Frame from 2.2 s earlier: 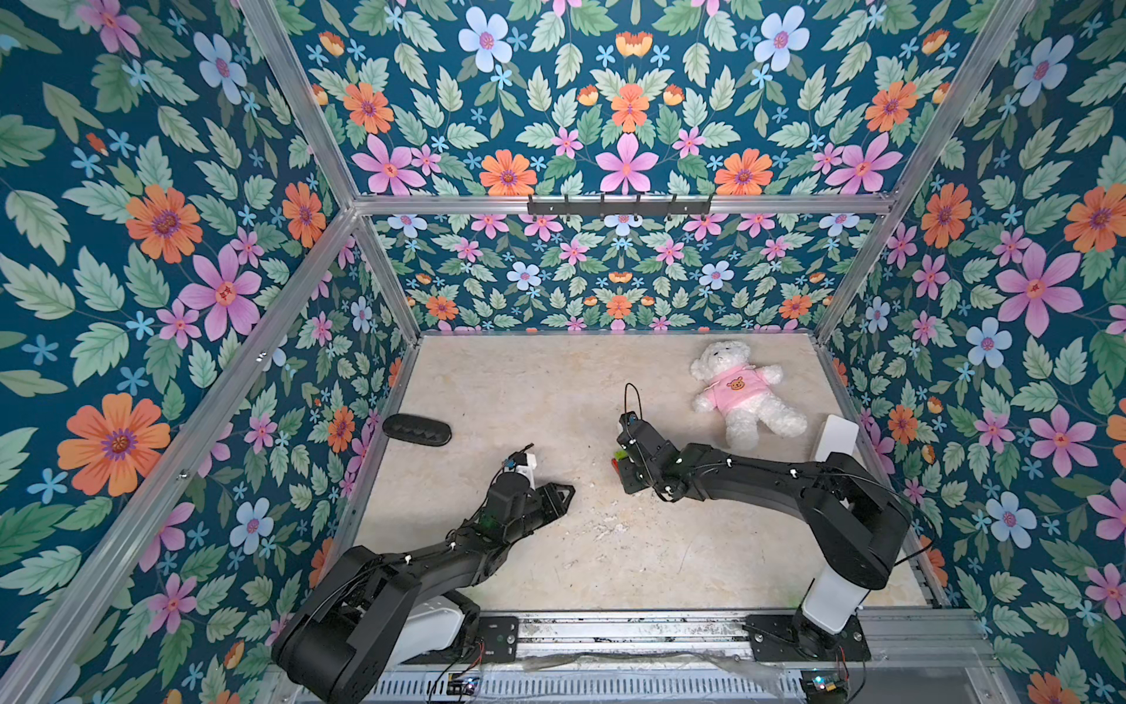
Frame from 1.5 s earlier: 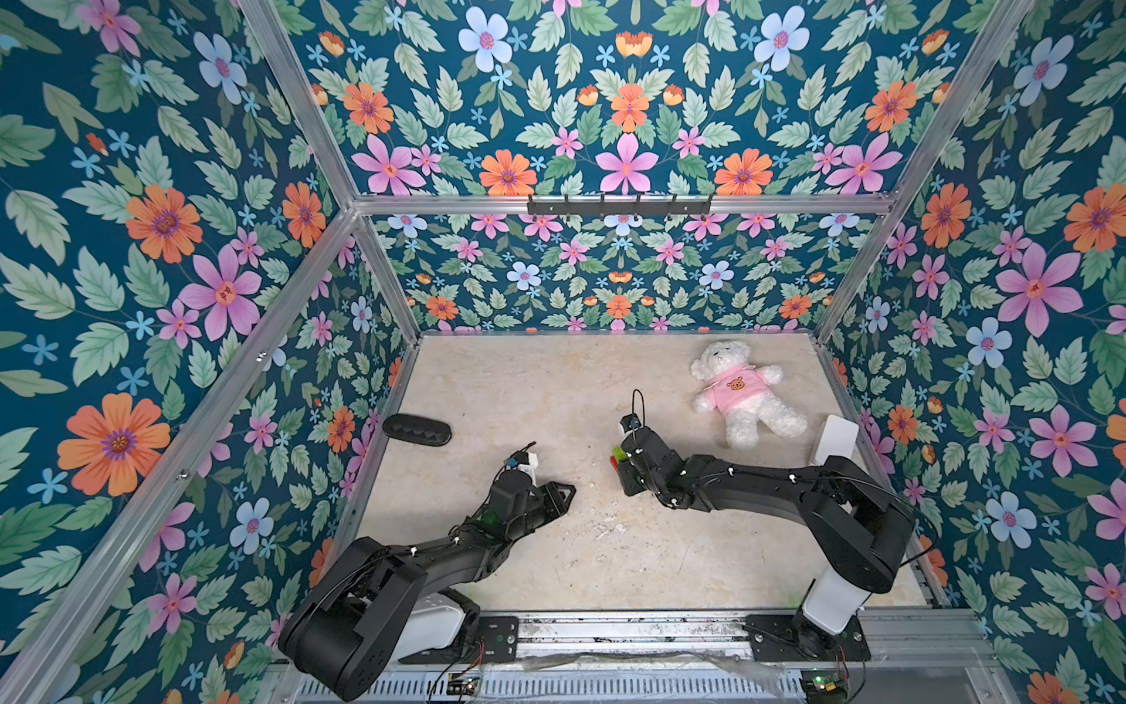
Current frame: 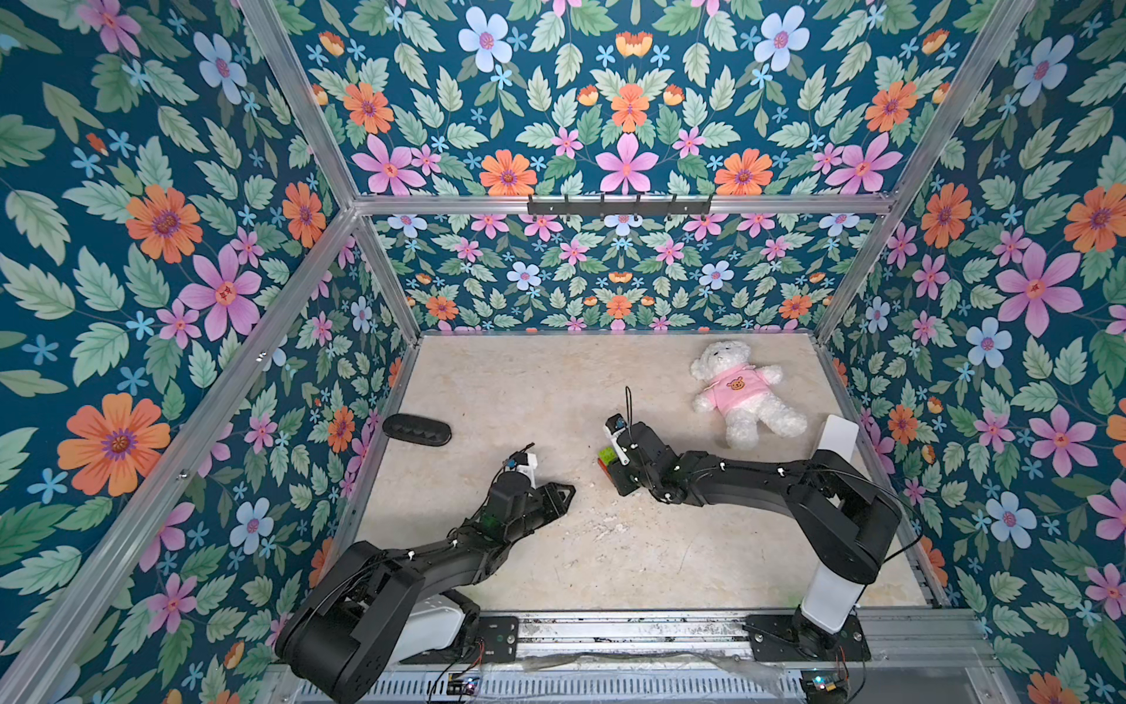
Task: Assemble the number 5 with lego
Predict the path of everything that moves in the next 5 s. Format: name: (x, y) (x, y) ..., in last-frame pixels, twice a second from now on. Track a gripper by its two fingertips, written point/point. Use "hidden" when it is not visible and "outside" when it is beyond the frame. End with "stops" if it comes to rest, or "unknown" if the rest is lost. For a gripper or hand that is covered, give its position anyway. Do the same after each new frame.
left gripper: (575, 486)/(572, 495) (575, 486)/(572, 495) (577, 480)/(574, 489) (584, 478)/(581, 486) (590, 484)/(587, 492) (592, 488)/(588, 495) (592, 490)/(589, 497) (589, 491)/(587, 498) (590, 486)/(589, 495) (593, 479)/(593, 490) (597, 471)/(598, 484)
right gripper: (612, 477)/(619, 459) (623, 480)/(628, 463) (626, 479)/(632, 463) (667, 486)/(670, 467) (675, 488)/(677, 470) (670, 486)/(673, 471) (668, 488)/(670, 472) (651, 486)/(651, 470) (640, 484)/(638, 467) stops

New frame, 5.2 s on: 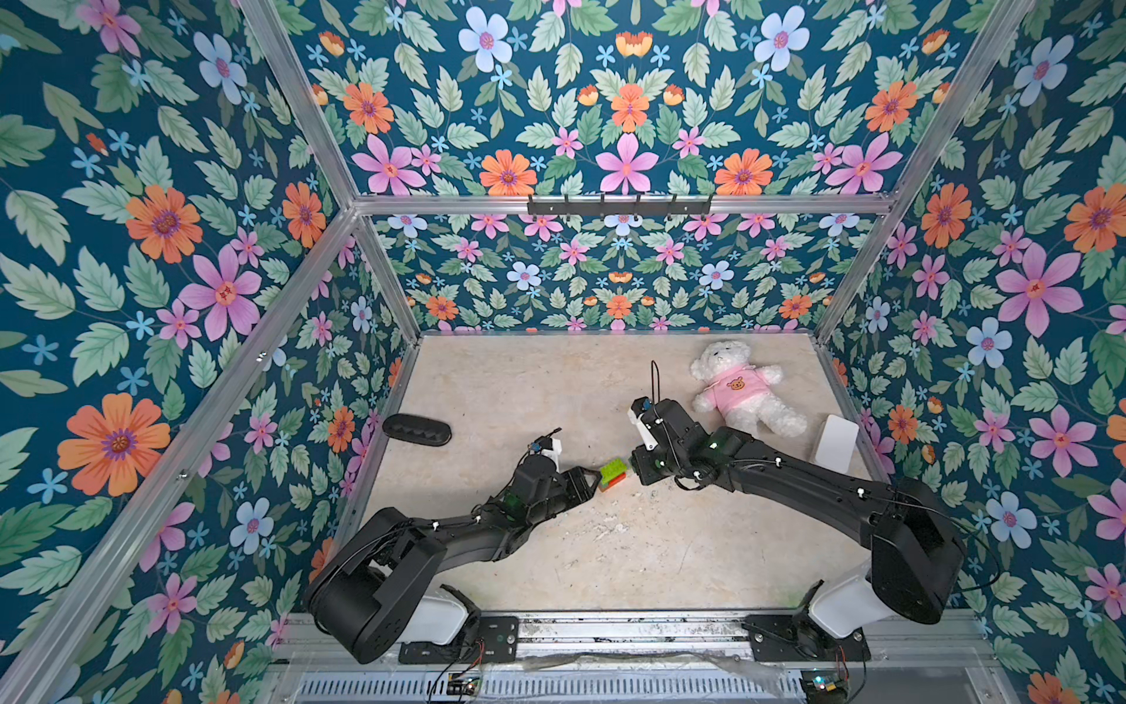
right gripper: (640, 479)/(635, 461) (637, 474)/(632, 458) (632, 472)/(626, 457) (627, 470)/(620, 456) (624, 470)/(617, 456) (623, 469)/(616, 455) (622, 469)/(615, 454) (621, 468)/(613, 454) (620, 467)/(613, 453) (624, 462)/(618, 449) (629, 458)/(627, 451)

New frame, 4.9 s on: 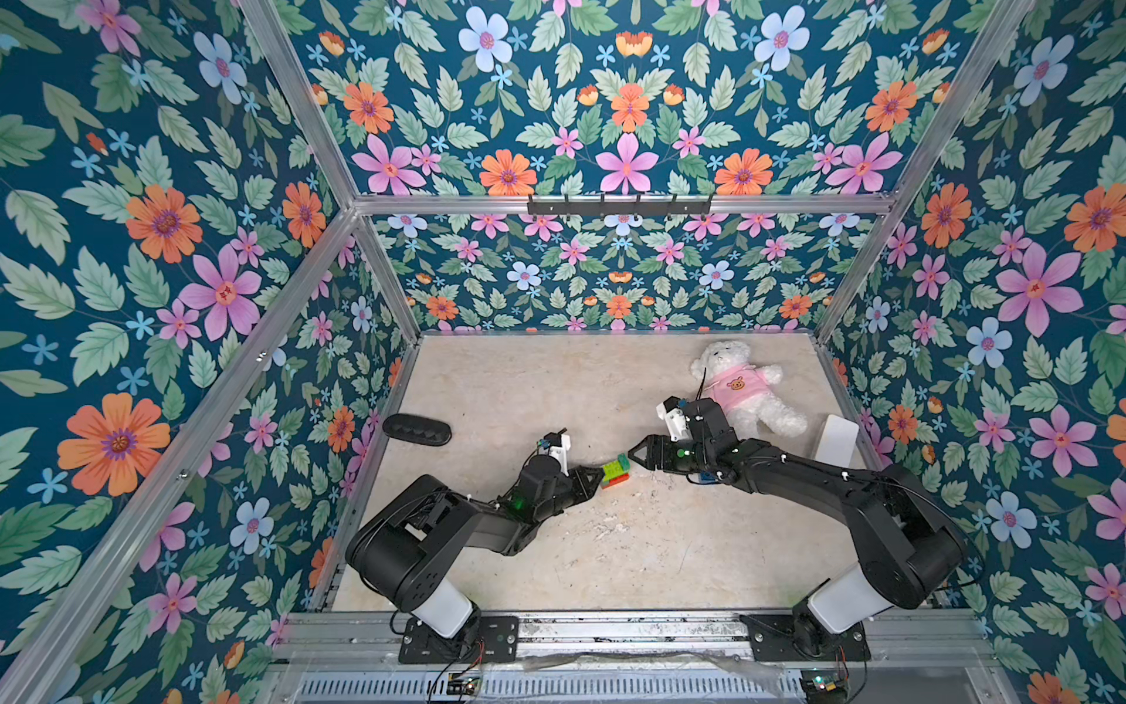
right gripper: (630, 458)/(628, 451) (624, 461)/(623, 454) (620, 463)/(618, 456) (618, 465)/(616, 458) (619, 465)/(617, 458) (620, 464)/(619, 457) (628, 464)/(626, 457) (636, 468)/(634, 461) (629, 490)/(627, 483) (625, 496)/(623, 489) (617, 477)/(617, 470)

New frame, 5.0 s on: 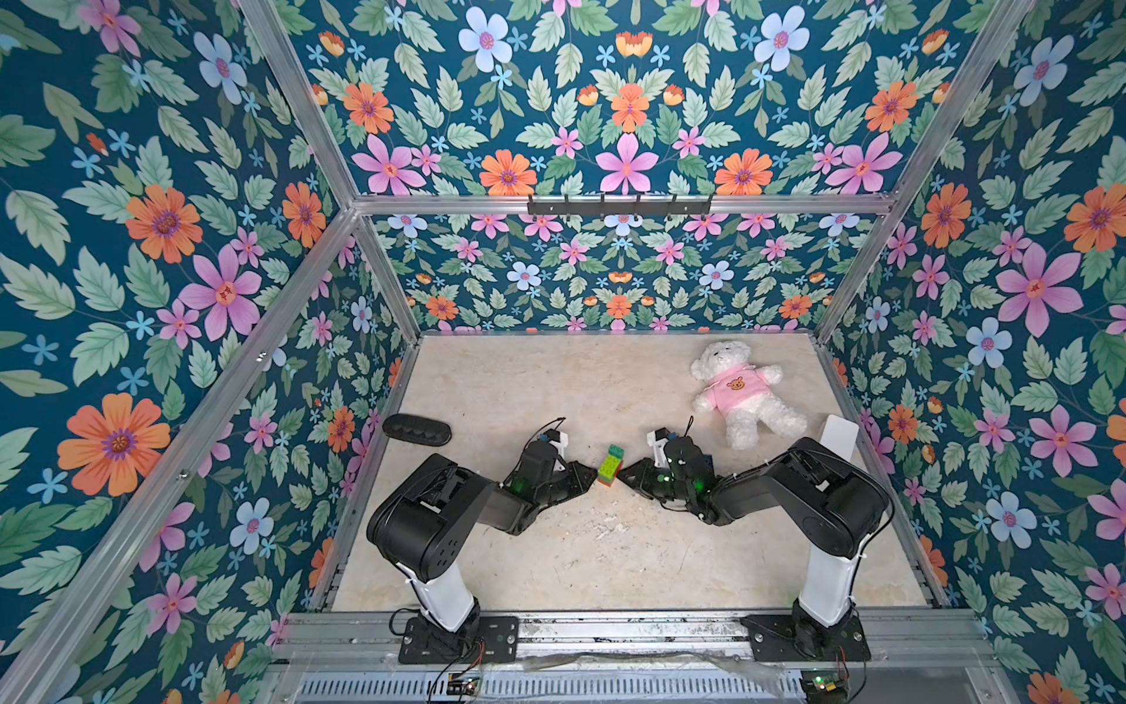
lime green lego brick: (611, 465) (607, 463) (606, 462) (605, 459) (605, 458) (616, 458) (629, 458) (631, 461) stops
small dark green lego brick: (616, 452) (601, 449) (600, 449) (600, 449) (600, 448) (613, 445) (630, 445) (634, 450) (640, 456) stops
left gripper: (598, 468)/(596, 475) (597, 479)/(593, 486) (579, 485)/(576, 494) (571, 487)/(567, 495) (569, 488)/(566, 496) (569, 485)/(566, 495) (570, 482)/(566, 492) (570, 480)/(566, 491) (571, 480)/(567, 490) (573, 476)/(570, 487) (577, 473)/(573, 483)
right gripper: (617, 477)/(617, 470) (622, 464)/(621, 457) (620, 467)/(621, 456) (607, 477)/(612, 459) (606, 475)/(611, 458) (615, 472)/(619, 458) (623, 468)/(625, 460) (624, 470)/(626, 462) (634, 475)/(638, 466) (666, 474)/(668, 461) (693, 476)/(693, 458)

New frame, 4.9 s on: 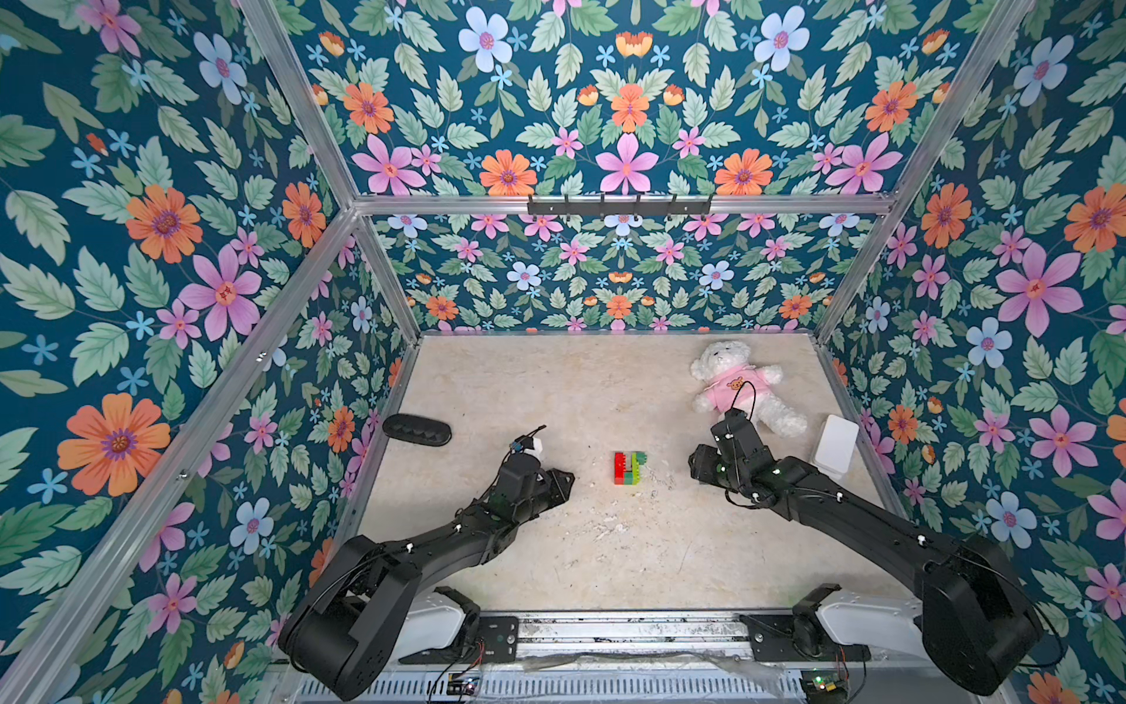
blue lego brick: hidden (706, 470) hidden hidden hidden hidden (676, 436) (678, 425) (667, 421) (639, 436) (637, 447)
left gripper: (575, 473)/(572, 484) (582, 472)/(579, 481) (585, 469)/(582, 479) (586, 468)/(582, 477) (589, 448)/(587, 457) (592, 424)/(592, 432) (596, 399)/(597, 406) (593, 406)/(593, 413) (595, 412)/(595, 419) (615, 409)/(617, 418) (630, 414)/(637, 428)
right gripper: (691, 473)/(691, 458) (700, 485)/(700, 460) (696, 489)/(699, 465) (695, 489)/(697, 466) (693, 479)/(690, 463) (691, 466)/(681, 458) (688, 453)/(672, 453) (688, 439)/(672, 440) (673, 436)/(665, 434) (643, 454)/(647, 446) (642, 459)/(646, 451)

